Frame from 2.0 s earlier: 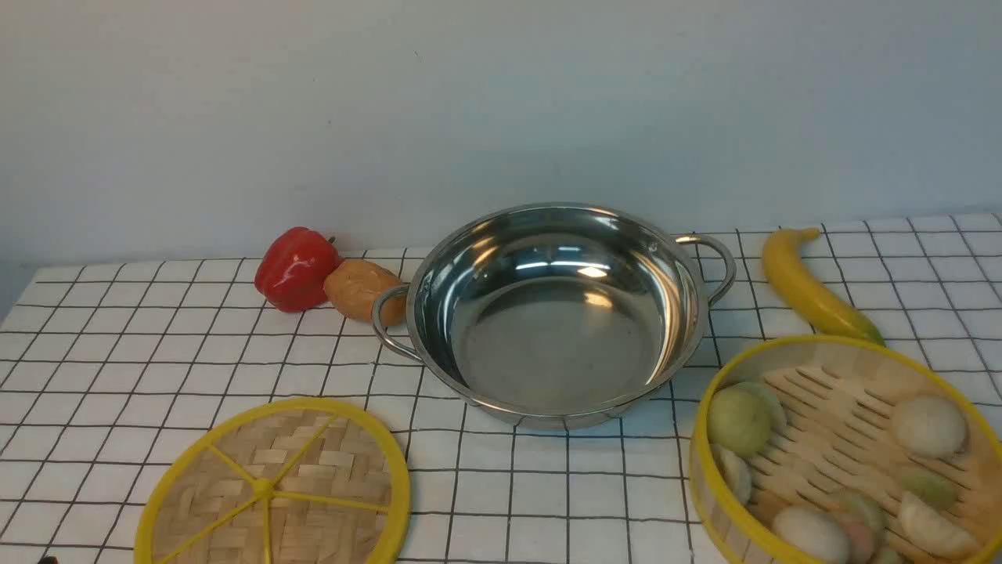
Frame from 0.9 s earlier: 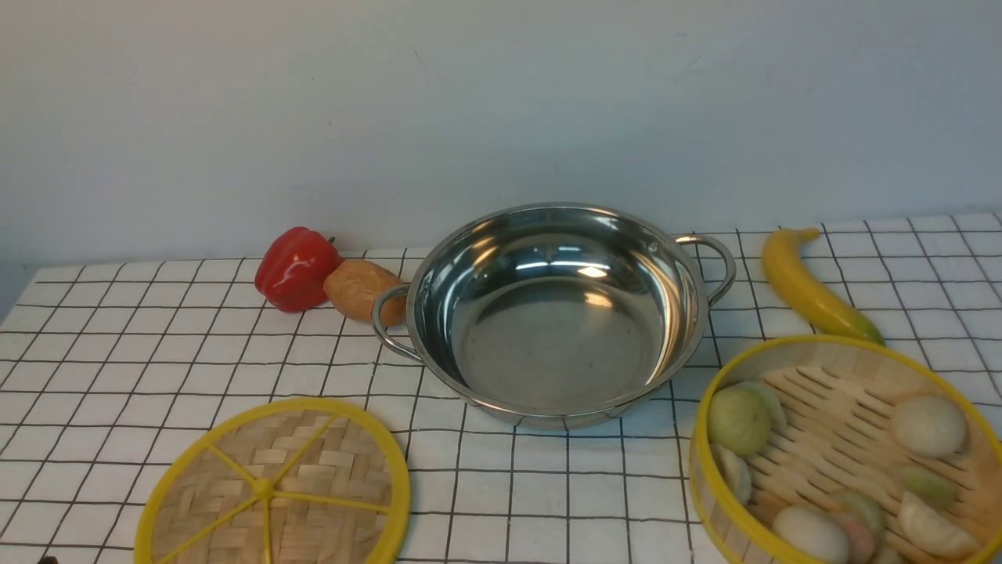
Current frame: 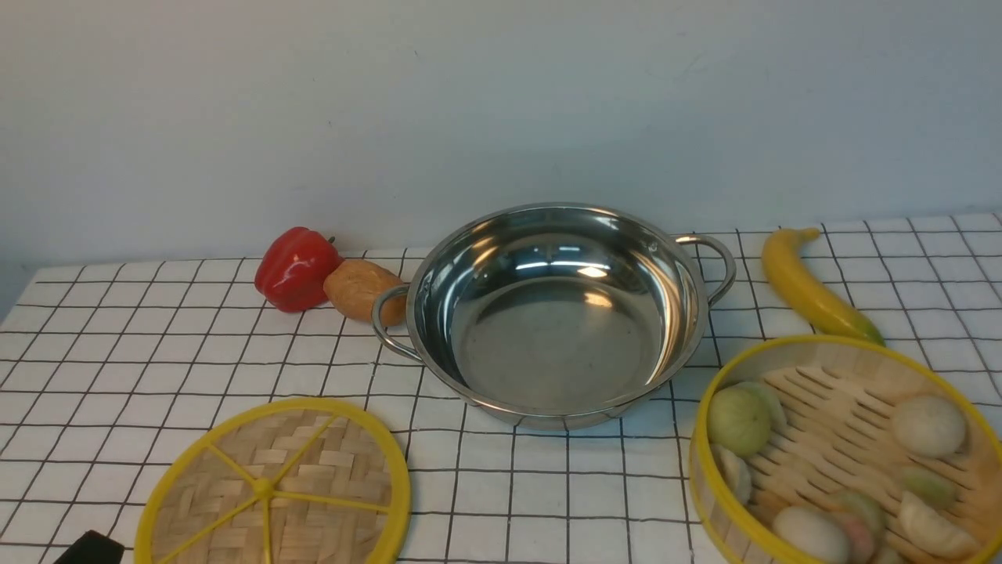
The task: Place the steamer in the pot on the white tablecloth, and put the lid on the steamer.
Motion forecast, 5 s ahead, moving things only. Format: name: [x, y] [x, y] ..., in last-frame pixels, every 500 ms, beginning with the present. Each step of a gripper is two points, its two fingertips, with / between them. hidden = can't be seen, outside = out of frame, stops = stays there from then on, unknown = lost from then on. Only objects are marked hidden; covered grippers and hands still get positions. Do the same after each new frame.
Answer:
bamboo steamer with buns: [853, 468] [853, 468] [853, 468] [853, 468] [853, 468] [853, 468] [853, 468] [868, 483] [878, 433] [840, 335] [649, 240]
robot's left gripper: outside/[108, 546] [60, 544]/[77, 527] outside outside [107, 470]/[148, 468] [147, 480]/[185, 479] stops
robot's right gripper: outside outside outside outside outside outside [979, 492]/outside outside outside outside [754, 194]/[765, 194]

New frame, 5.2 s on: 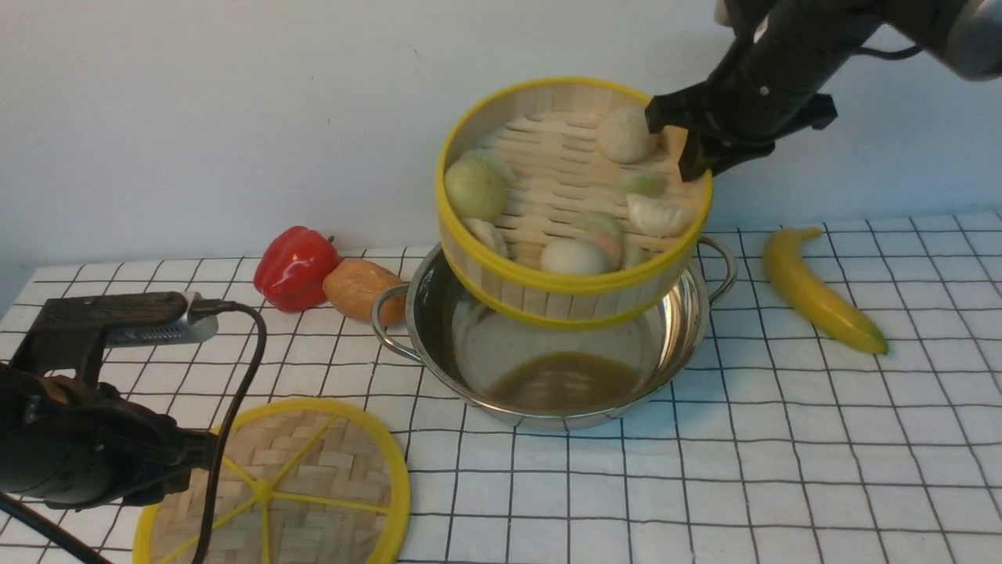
bamboo steamer with buns: [573, 202] [557, 260] [557, 280] [557, 300] [554, 305] stops
yellow-rimmed woven lid: [271, 501] [271, 501] [271, 501] [271, 501] [271, 501] [271, 501] [271, 501] [271, 501] [267, 504] [260, 412] [418, 301]
robot's left gripper: [150, 473]/[187, 472] [151, 473]/[188, 472] [151, 473]/[189, 472] [154, 473]/[191, 472] [154, 473]/[191, 472] [155, 473]/[192, 471] [172, 454]/[208, 452] [241, 480]/[272, 481] [249, 484]/[280, 484] [206, 448]/[224, 450] [421, 217]/[437, 223]
robot's right gripper: [686, 174]/[696, 174] [660, 231]/[669, 231] [644, 273]/[653, 273] [654, 275]/[663, 274] [648, 275]/[659, 275] [616, 271]/[658, 273] [645, 188]/[694, 186] outside outside outside outside

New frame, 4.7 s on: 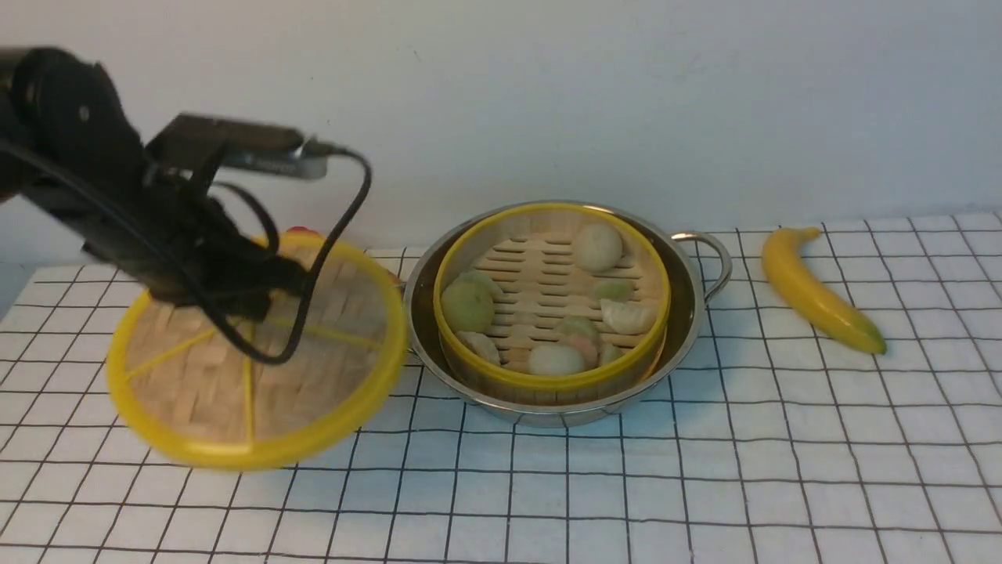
yellow-rimmed woven lid: [257, 349] [526, 269] [544, 267] [553, 273] [552, 284] stops
robot's left gripper: [241, 314]/[259, 318] [517, 227]/[532, 234] [552, 226]/[566, 234] [554, 238]/[567, 246] [547, 247]/[561, 255] [549, 247]/[562, 255] [547, 247]/[563, 256] [489, 165]/[545, 200] [397, 68]/[397, 68] [297, 197]/[297, 197] [202, 327]/[202, 327]

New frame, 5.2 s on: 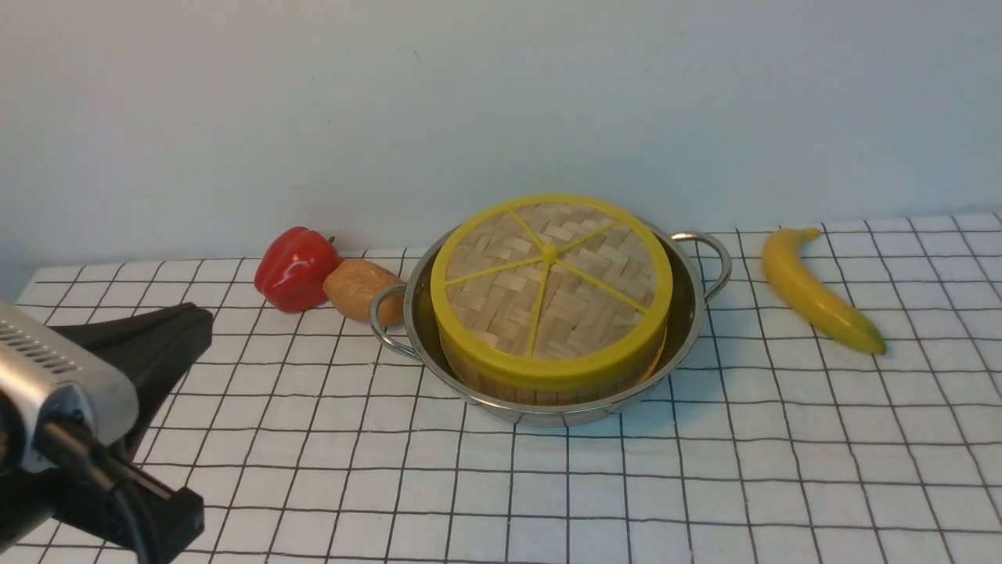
robot's left gripper: [198, 326]/[200, 327] [191, 327]/[198, 331] [4, 498]/[17, 498] outside [22, 561]/[43, 560] [29, 561]/[55, 562] [27, 561]/[58, 562] [24, 560]/[60, 562] stops

